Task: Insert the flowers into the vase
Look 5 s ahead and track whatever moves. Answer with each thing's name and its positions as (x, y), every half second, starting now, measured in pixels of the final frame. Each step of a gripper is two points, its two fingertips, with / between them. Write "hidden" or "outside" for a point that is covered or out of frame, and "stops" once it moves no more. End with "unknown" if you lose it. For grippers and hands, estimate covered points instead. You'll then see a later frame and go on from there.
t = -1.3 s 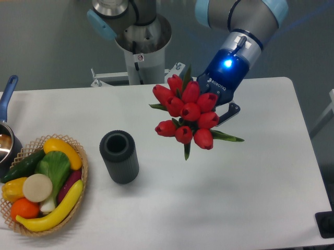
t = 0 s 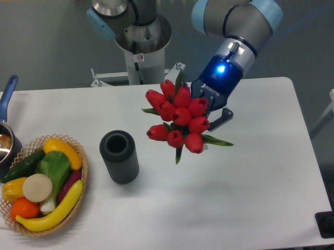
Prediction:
red tulip bouquet: (182, 120) (162, 111) (134, 86) (105, 73) (99, 86) (99, 102) (104, 122) (105, 131) (107, 136) (108, 139) (112, 142)
gripper: (188, 139)/(174, 129) (165, 138)/(152, 126) (139, 112)/(127, 100) (104, 97)/(94, 84) (98, 108)/(89, 94) (95, 119)/(86, 105) (105, 138)/(96, 126) (106, 146)/(98, 133) (109, 150)/(101, 139) (110, 152)/(101, 139) (119, 156)/(101, 130)

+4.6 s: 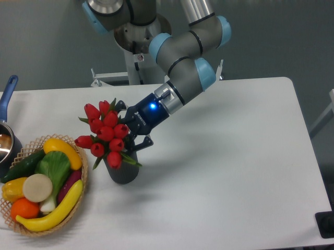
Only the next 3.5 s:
red tulip bouquet: (108, 139) (113, 143) (113, 143) (116, 142) (114, 144) (111, 145) stops
gripper: (111, 152)/(101, 138) (120, 156)/(101, 130) (132, 157)/(112, 133) (138, 151)/(117, 128) (197, 127)/(170, 113) (244, 105)/(210, 97) (250, 85)/(226, 68) (247, 83)/(226, 64)

